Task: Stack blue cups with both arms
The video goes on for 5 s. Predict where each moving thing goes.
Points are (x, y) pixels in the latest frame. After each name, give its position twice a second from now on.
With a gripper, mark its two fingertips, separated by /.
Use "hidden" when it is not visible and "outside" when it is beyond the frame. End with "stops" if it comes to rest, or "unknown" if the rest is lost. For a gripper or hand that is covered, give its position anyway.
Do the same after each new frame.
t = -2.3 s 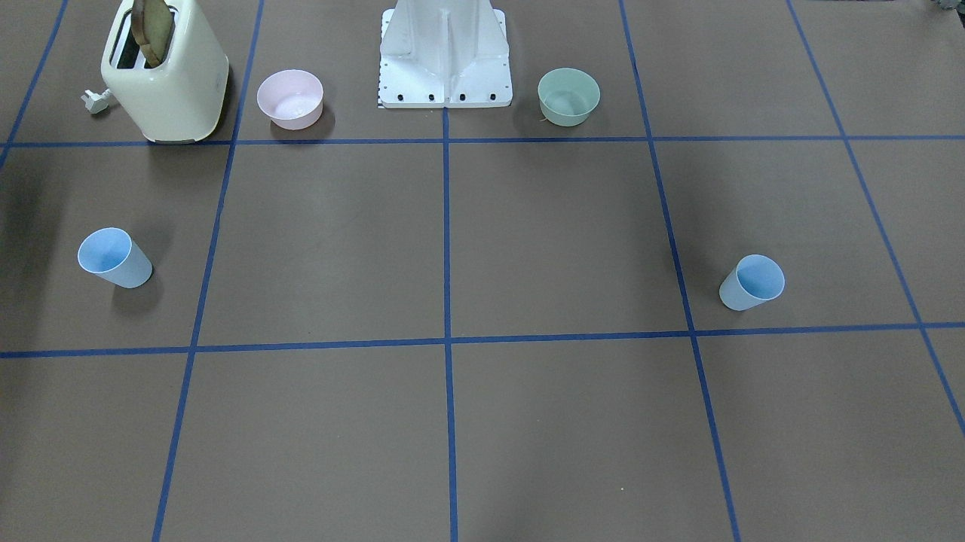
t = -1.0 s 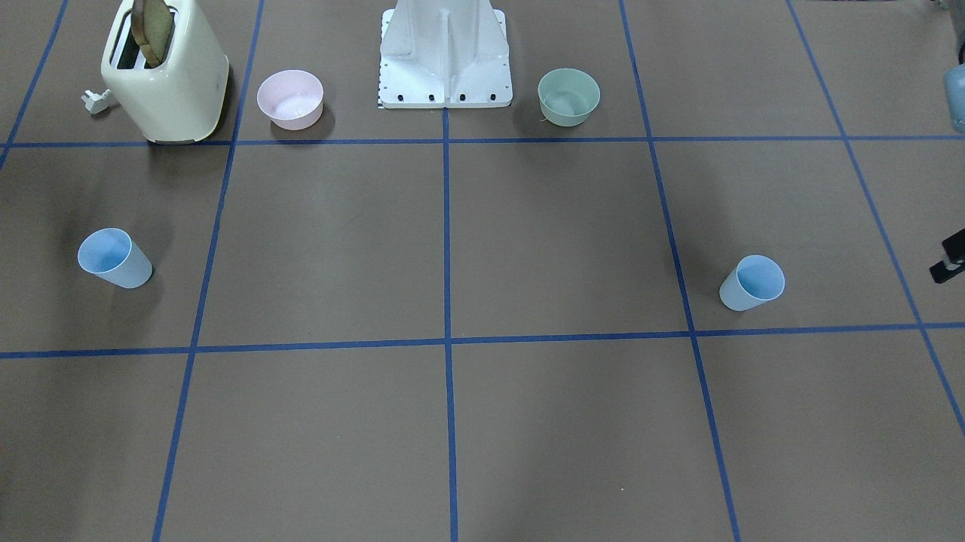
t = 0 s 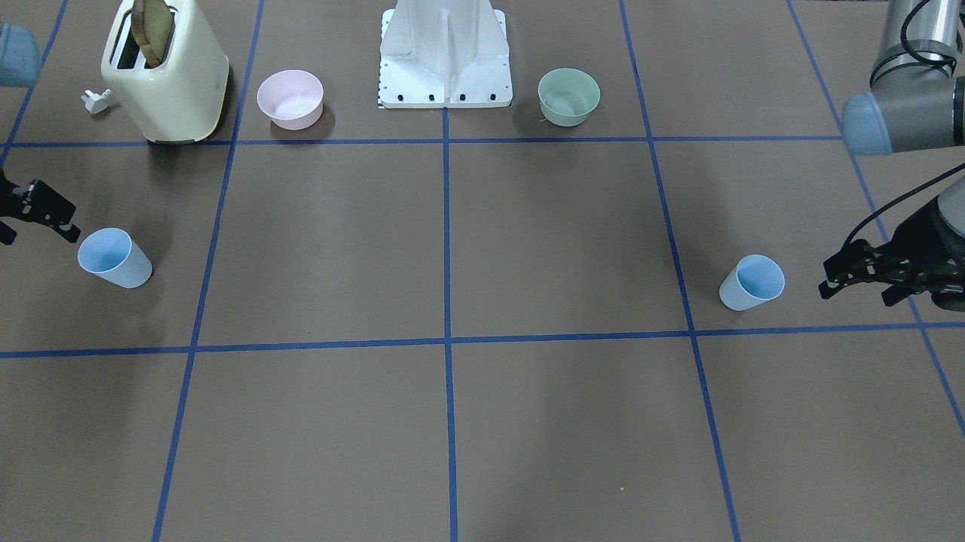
light blue cup: (751, 283) (751, 283) (751, 283) (751, 283) (751, 283) (751, 283) (751, 283) (747, 281) (739, 276) (731, 271) (680, 262)
robot's left gripper: (879, 300)/(821, 292) (872, 296)/(815, 288) (864, 295)/(808, 288) (850, 292)/(796, 284) (824, 282)/(773, 275) (808, 281)/(758, 275) (804, 282)/(754, 276) (800, 283)/(753, 277) (779, 285)/(762, 283) (763, 281)/(762, 280) (693, 249)/(691, 248)
robot's right gripper: (76, 236)/(17, 238) (89, 250)/(30, 252) (99, 258)/(41, 260) (103, 257)/(45, 259) (103, 256)/(46, 259) (103, 256)/(45, 259) (106, 255)/(48, 258) (110, 255)/(55, 258) (91, 264)/(82, 265) (89, 265)/(86, 265) (82, 261)/(79, 261)

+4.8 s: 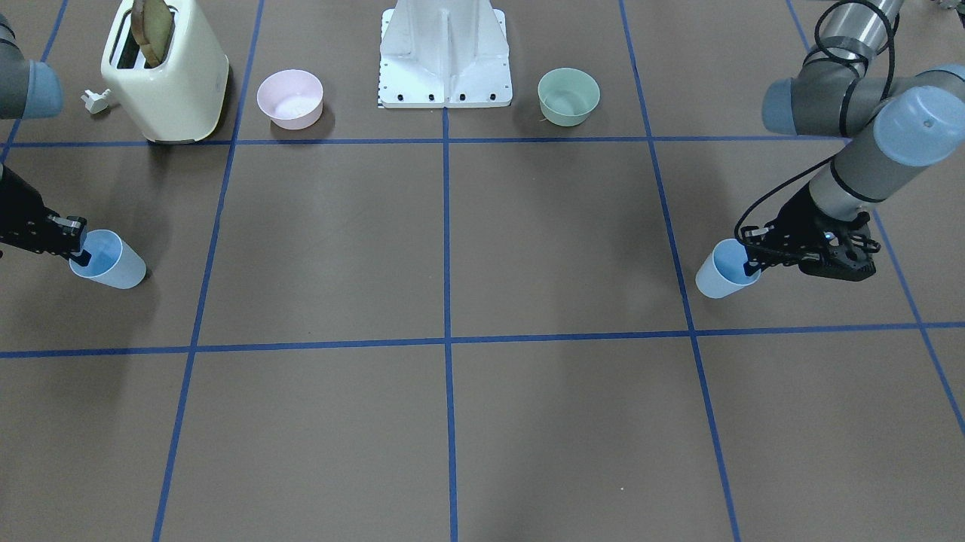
light blue cup: (109, 259) (133, 264) (157, 270) (176, 274) (179, 275) (183, 275) (196, 273) (241, 264) (313, 247) (385, 231) (435, 225)
light blue cup: (727, 268) (617, 254) (506, 240) (427, 232) (432, 239) (437, 246) (442, 251) stops
robot's left gripper: (733, 265)/(731, 265) (620, 231)/(619, 230) (488, 217)/(486, 217) (445, 231)/(444, 231) (455, 244)/(453, 244) (464, 248)/(463, 248) (474, 245)/(460, 245) (561, 238)/(505, 232) (765, 269)/(703, 254) (906, 274)/(838, 256) (925, 272)/(857, 254)
robot's right gripper: (82, 260)/(79, 260) (89, 263)/(87, 263) (125, 276)/(122, 276) (153, 276)/(150, 276) (157, 277)/(154, 277) (158, 278)/(155, 278) (161, 276)/(158, 276) (220, 266)/(217, 266) (318, 243)/(316, 242) (377, 217)/(374, 217) (415, 218)/(412, 218)

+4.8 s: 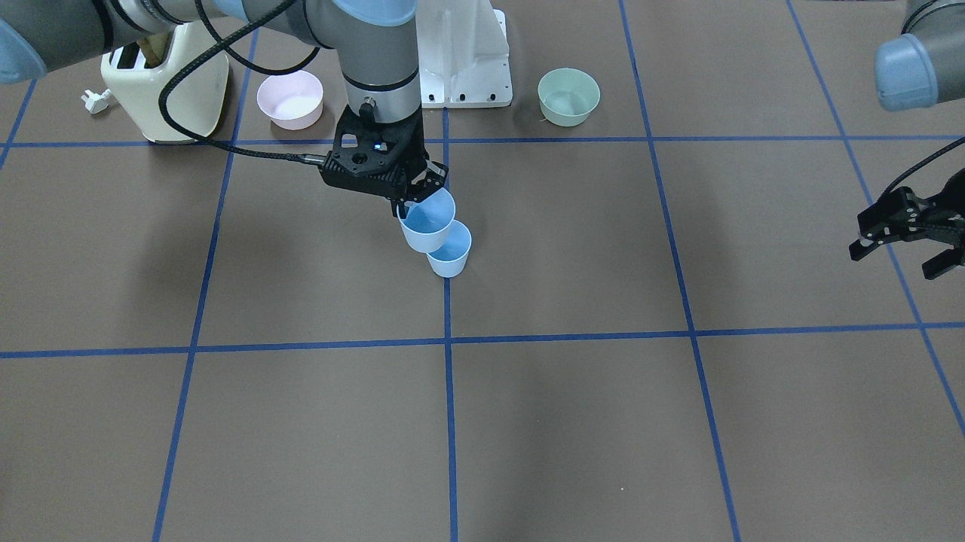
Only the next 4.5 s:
light blue cup: (427, 221) (446, 231) (446, 236) stops
robot's left gripper: (923, 273)/(855, 255) (925, 271)/(858, 253) (925, 270)/(857, 252) (924, 271)/(856, 253) (922, 271)/(855, 253) (923, 271)/(856, 254) (962, 270)/(895, 251) outside outside outside
robot's right gripper: (403, 217)/(400, 217) (424, 226)/(421, 225) (429, 228)/(427, 228) (427, 228)/(424, 227) (433, 241)/(407, 237) (432, 237)/(371, 231) (189, 299)/(112, 297) outside outside outside

